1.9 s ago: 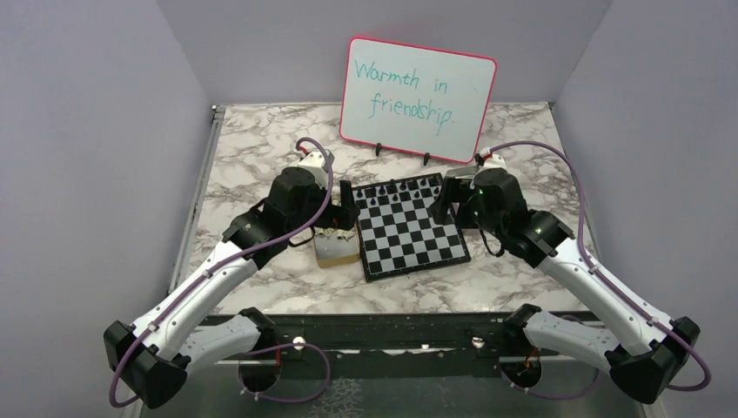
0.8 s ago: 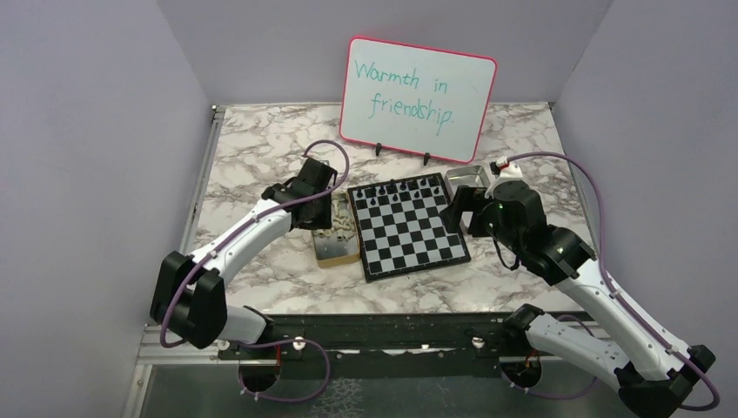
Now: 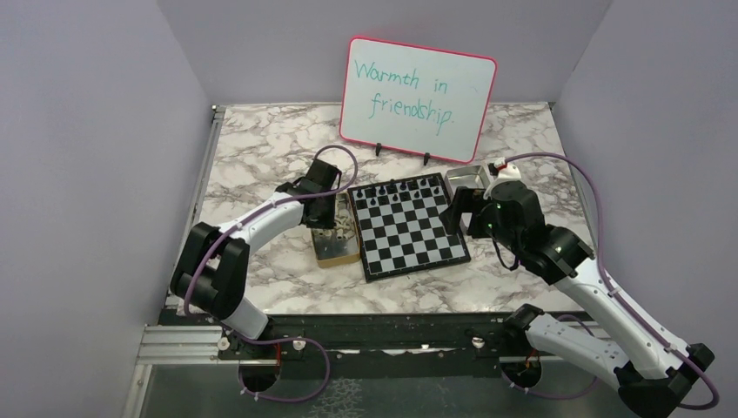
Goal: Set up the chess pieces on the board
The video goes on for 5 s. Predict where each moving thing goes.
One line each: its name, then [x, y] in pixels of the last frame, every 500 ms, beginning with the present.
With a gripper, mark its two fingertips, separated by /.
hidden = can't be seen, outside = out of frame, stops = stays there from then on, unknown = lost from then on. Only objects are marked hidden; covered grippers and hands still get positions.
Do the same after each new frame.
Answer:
tall white chess piece: [323, 232] [323, 232] hidden hidden hidden hidden [399, 260] stops
robot's left gripper: [324, 225]/[330, 226] [327, 228]/[329, 229] [329, 224]/[331, 224] [347, 217]/[349, 218] [381, 239]/[383, 240] [403, 257]/[405, 258] [404, 257]/[405, 258] [402, 257]/[403, 258] [401, 258]/[403, 259] stops
robot's right gripper: [442, 215]/[475, 215] [443, 219]/[476, 218] [442, 220]/[476, 220] [448, 216]/[483, 217] [469, 206]/[503, 214] [483, 206]/[517, 216] [489, 208]/[523, 218] stops

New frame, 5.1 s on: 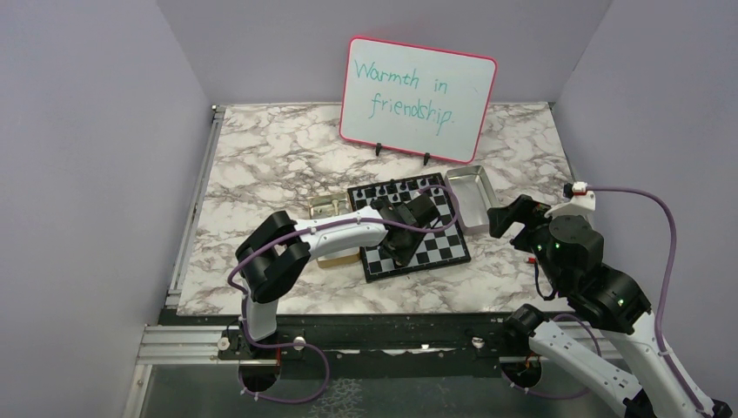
white chess pawn: [324, 210] [324, 210] hidden [324, 210] [324, 210] [324, 210] [324, 210] [327, 211] [347, 218] [368, 225] [389, 239]
robot's left gripper: [395, 257]/[404, 263] [401, 238]/[413, 244] [352, 203]/[361, 205] [328, 197]/[333, 198] [324, 203]/[328, 204] [324, 208]/[329, 209] [326, 209]/[329, 209] [327, 211]/[328, 211] [335, 205]/[336, 205] [366, 215]/[367, 215] [393, 237]/[394, 237]

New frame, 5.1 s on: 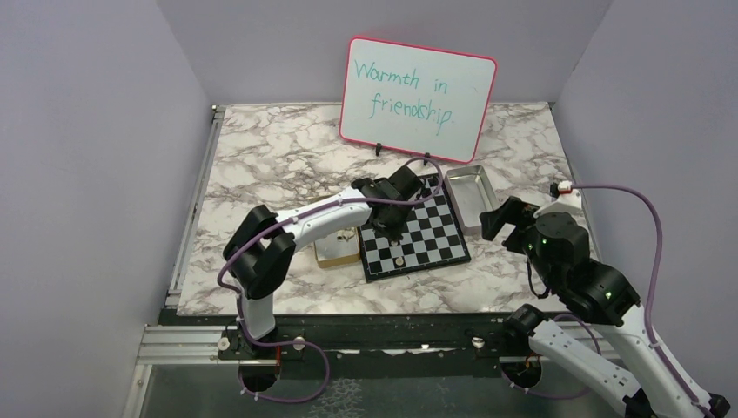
robot's left gripper: [394, 238]/[395, 239] [397, 245]/[398, 246] [398, 246]/[400, 247] [397, 247]/[400, 248] [393, 247]/[398, 249] [396, 240]/[403, 243] [393, 233]/[399, 236] [344, 204]/[352, 206] [318, 210]/[325, 211] [317, 217]/[325, 220] [317, 224]/[325, 229]

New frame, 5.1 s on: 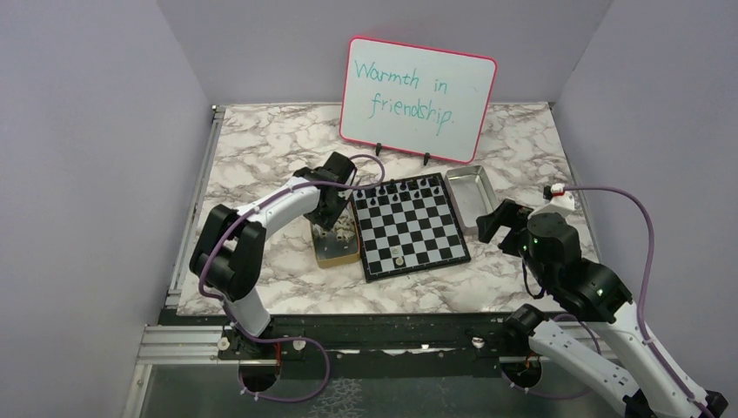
robot's left gripper: [317, 223]/[325, 228] [321, 217]/[328, 225] [318, 225]/[324, 234] [317, 228]/[321, 234] [319, 228]/[320, 231] [317, 229]/[320, 234] [321, 228]/[321, 229] [329, 220]/[329, 221] [347, 218]/[347, 218] [383, 234]/[383, 235] [386, 247]/[387, 248]

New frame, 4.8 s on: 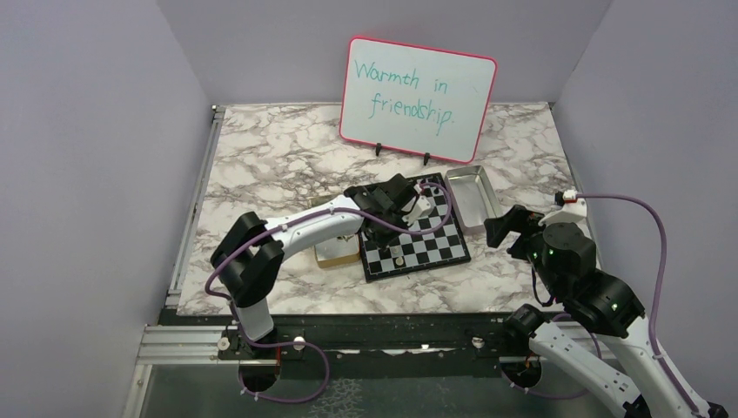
robot's left gripper: [386, 244]/[387, 244] [387, 251]/[388, 252] [384, 252]/[386, 255] [383, 250]/[388, 258] [385, 239]/[391, 248] [370, 209]/[378, 218] [324, 185]/[335, 189] [320, 209]/[330, 212] [326, 216]/[333, 219] stops

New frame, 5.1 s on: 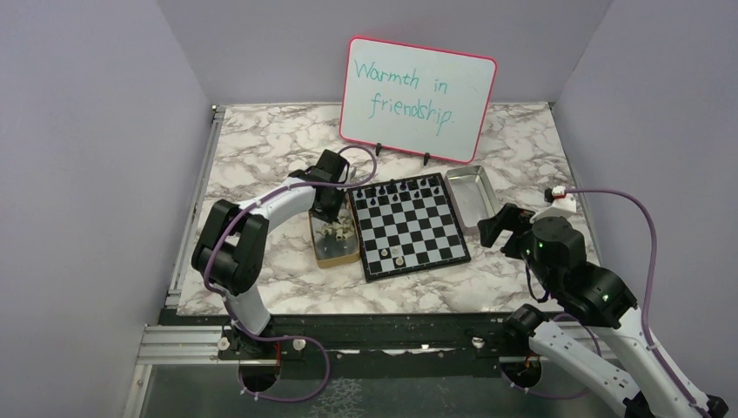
white chess pawn: [329, 224] hidden hidden hidden hidden [372, 255] stops
robot's left gripper: [330, 220]/[330, 220] [329, 212]/[330, 212] [363, 219]/[363, 220] [378, 241]/[379, 241] [374, 247]/[375, 248] [374, 253]/[374, 254] [374, 254]/[375, 255] [371, 253]/[376, 259] [376, 229]/[385, 239] [340, 206]/[352, 211] [330, 209]/[339, 214]

